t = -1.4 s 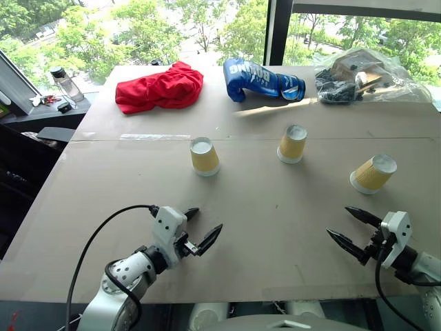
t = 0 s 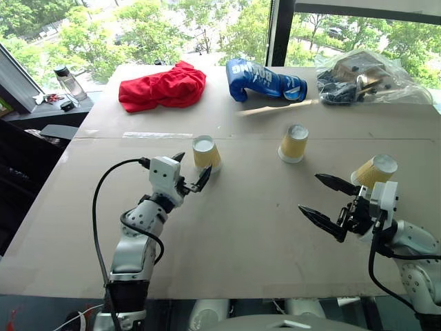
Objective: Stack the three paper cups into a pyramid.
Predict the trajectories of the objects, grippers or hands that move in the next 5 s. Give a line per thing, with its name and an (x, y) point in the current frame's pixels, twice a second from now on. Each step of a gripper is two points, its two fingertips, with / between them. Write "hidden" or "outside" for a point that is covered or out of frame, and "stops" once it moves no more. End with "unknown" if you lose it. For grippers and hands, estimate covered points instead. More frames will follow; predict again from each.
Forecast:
yellow paper cup: (206, 155) (208, 154) (215, 156) (256, 174) (260, 174) (257, 174) stops
yellow paper cup: (292, 144) (292, 144) (292, 144) (292, 144) (292, 144) (292, 144) (292, 144) (287, 143) (290, 168) (288, 178) (284, 174)
left gripper: (185, 152)/(212, 164) (198, 140)/(225, 151) (206, 143)/(227, 150) (251, 157)/(270, 171) (258, 152)/(276, 173) (239, 142)/(256, 170) (224, 136)/(243, 164) (220, 135)/(241, 163) (220, 150)/(238, 181) (222, 157)/(238, 191) (221, 156)/(238, 190)
right gripper: (298, 205)/(314, 174) (298, 203)/(314, 173) (298, 202)/(316, 171) (310, 204)/(329, 176) (311, 205)/(330, 177) (295, 164)/(319, 147) (281, 142)/(305, 131) (277, 137)/(297, 127) (281, 164)/(301, 151) (279, 174)/(299, 161) (274, 171)/(294, 156)

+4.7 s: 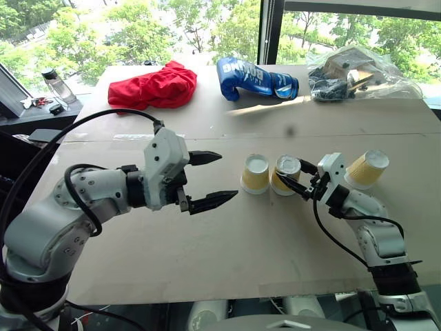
yellow paper cup: (371, 172) (371, 172) (371, 172) (371, 172) (371, 172) (371, 172) (358, 157) (335, 131) (294, 136) (278, 150) (278, 152)
left gripper: (223, 157)/(238, 191) (221, 155)/(238, 190) (227, 154)/(242, 190) (236, 150)/(249, 187) (245, 146)/(256, 183) (244, 144)/(256, 182) (238, 144)/(252, 180) (232, 143)/(246, 178) (221, 146)/(237, 180) (218, 149)/(235, 184) (216, 147)/(234, 182)
right gripper: (276, 172)/(296, 159) (272, 174)/(292, 156) (291, 170)/(314, 148) (326, 164)/(353, 147) (360, 162)/(391, 154) (362, 160)/(392, 155) (345, 145)/(375, 139) (324, 122)/(352, 112) (282, 131)/(308, 113) (263, 149)/(283, 125) (264, 152)/(280, 125)

